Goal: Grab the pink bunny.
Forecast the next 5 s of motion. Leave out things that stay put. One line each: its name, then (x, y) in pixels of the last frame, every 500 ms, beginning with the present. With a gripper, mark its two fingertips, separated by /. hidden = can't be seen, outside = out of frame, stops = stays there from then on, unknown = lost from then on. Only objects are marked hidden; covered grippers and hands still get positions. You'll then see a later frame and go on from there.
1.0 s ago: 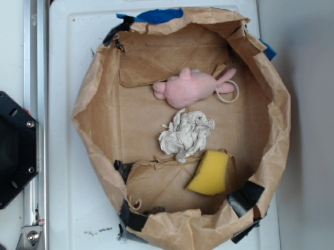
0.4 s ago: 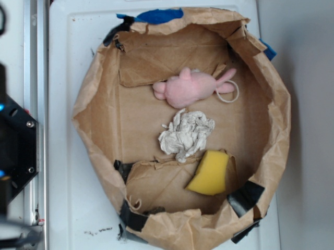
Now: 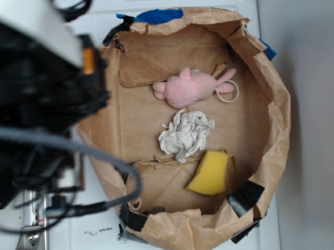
robot's right gripper: (71, 82)/(75, 161) (143, 75)/(151, 145) (161, 72)/(171, 138) (162, 71)/(172, 138) (190, 77)/(201, 134) (192, 74)/(204, 124) (194, 81)/(205, 127) (199, 68)/(213, 114) (181, 63)/(196, 108) (177, 49)/(195, 94) (193, 44)/(213, 87)

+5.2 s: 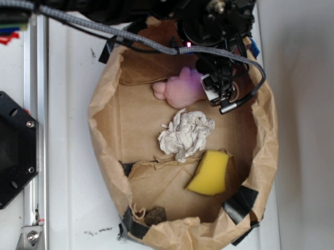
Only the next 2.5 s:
pink plush bunny: (191, 88) (191, 89) (189, 94) (187, 97) (188, 103) (191, 108)
crumpled white paper: (186, 134) (186, 135) (182, 136) (180, 136) (173, 139) (168, 141)
robot's right gripper: (196, 46)/(216, 89) (199, 64)/(215, 105) (197, 74)/(210, 110) (195, 81)/(205, 106) (191, 83)/(200, 109) (216, 93)/(220, 129)

